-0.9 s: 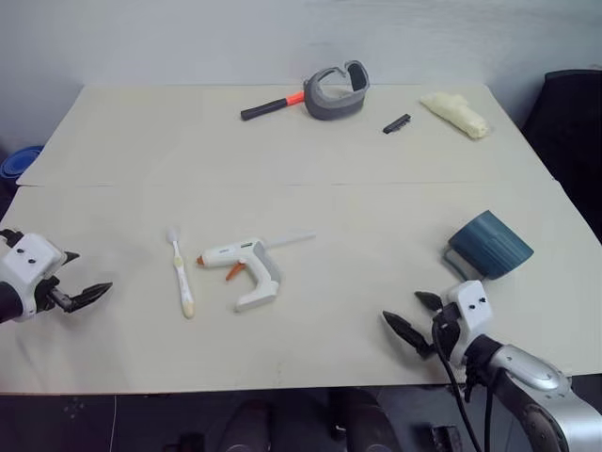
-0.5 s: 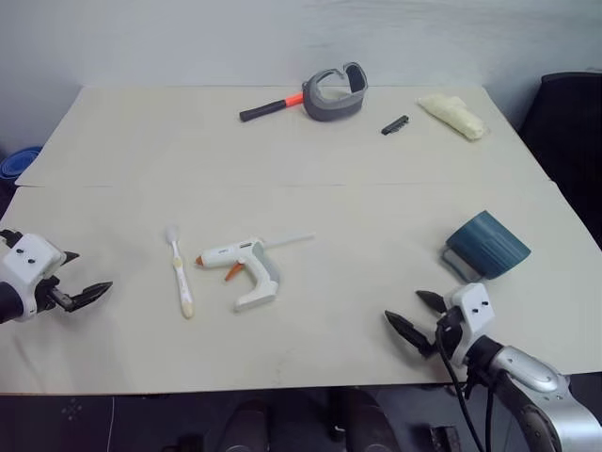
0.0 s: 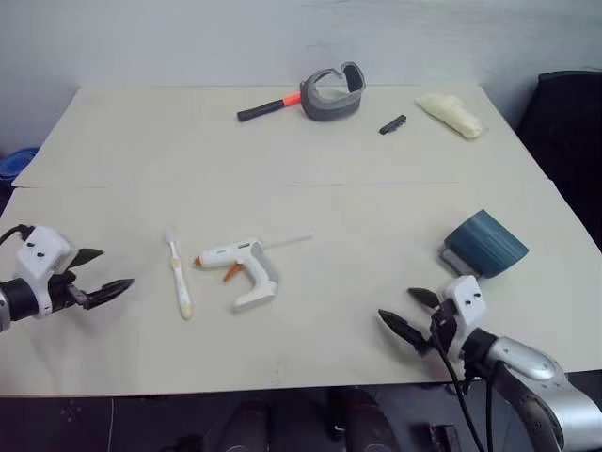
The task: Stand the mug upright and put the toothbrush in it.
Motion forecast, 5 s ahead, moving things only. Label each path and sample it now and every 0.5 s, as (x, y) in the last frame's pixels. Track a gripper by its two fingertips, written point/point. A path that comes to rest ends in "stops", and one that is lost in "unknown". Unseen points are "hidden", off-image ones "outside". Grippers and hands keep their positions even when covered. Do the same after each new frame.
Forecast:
white hot glue gun: (248, 267) (240, 268) (238, 269) (269, 250) (299, 230) (387, 198) (561, 217) (565, 257) (558, 271) (565, 275) (572, 279)
dark teal mug: (486, 247) (479, 241) (479, 241) (483, 242) (487, 243) hidden (493, 240) (486, 242) (475, 240) (481, 243) (487, 246)
left gripper: (134, 280)/(104, 252) (178, 326)/(167, 276) (179, 317)/(166, 268) (198, 305)/(184, 257) (216, 293)/(203, 245) (265, 280)/(255, 231) (337, 282)/(333, 230) (332, 282)/(330, 230) (303, 276)/(296, 226) (279, 273)/(266, 224) (289, 277)/(274, 225)
right gripper: (378, 310)/(407, 289) (272, 275)/(294, 252) (245, 288)/(262, 258) (272, 263)/(284, 235) (298, 238)/(305, 212) (382, 205)/(392, 179) (560, 224)/(573, 197) (564, 261)/(582, 241) (515, 239)/(545, 210) (449, 250)/(478, 221) (437, 281)/(458, 255)

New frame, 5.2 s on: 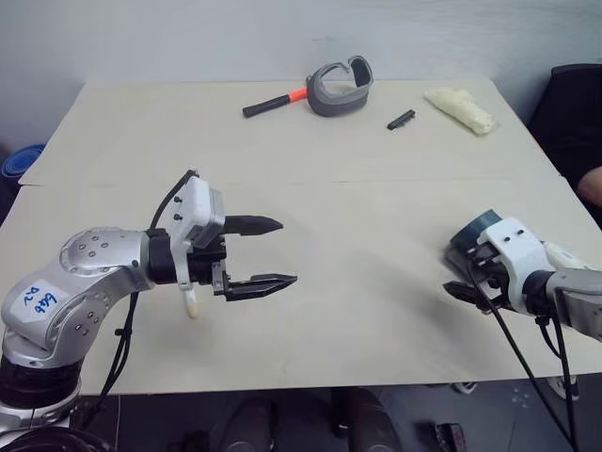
white hot glue gun: (571, 279) (566, 275) (559, 272) (551, 270) (551, 270) (551, 270) (551, 270) (551, 270) (555, 274) (565, 279) (574, 283)
dark teal mug: (485, 245) (485, 244) (452, 235) (313, 203) (284, 222) (284, 222) (284, 222) (284, 222) (287, 221) (293, 221) (298, 221)
white and yellow toothbrush: (184, 273) (182, 274) (178, 276) (170, 282) (170, 282) (170, 282) (170, 282) (170, 282) (161, 268) (198, 189) (284, 111)
left gripper: (297, 278)/(284, 226) (300, 274)/(285, 224) (290, 272)/(276, 222) (245, 259)/(226, 214) (221, 263)/(198, 219) (198, 259)/(184, 234) (176, 256)/(169, 249) (183, 264)/(175, 260) (169, 253)/(165, 249) (208, 178)/(202, 173) (293, 110)/(285, 105)
right gripper: (443, 285)/(462, 258) (446, 280)/(455, 255) (421, 261)/(423, 244) (289, 218)/(299, 211) (265, 260)/(273, 246) (295, 250)/(303, 224) (325, 239)/(333, 203) (328, 236)/(340, 199) (333, 249)/(347, 204) (343, 254)/(356, 203) (347, 238)/(363, 190)

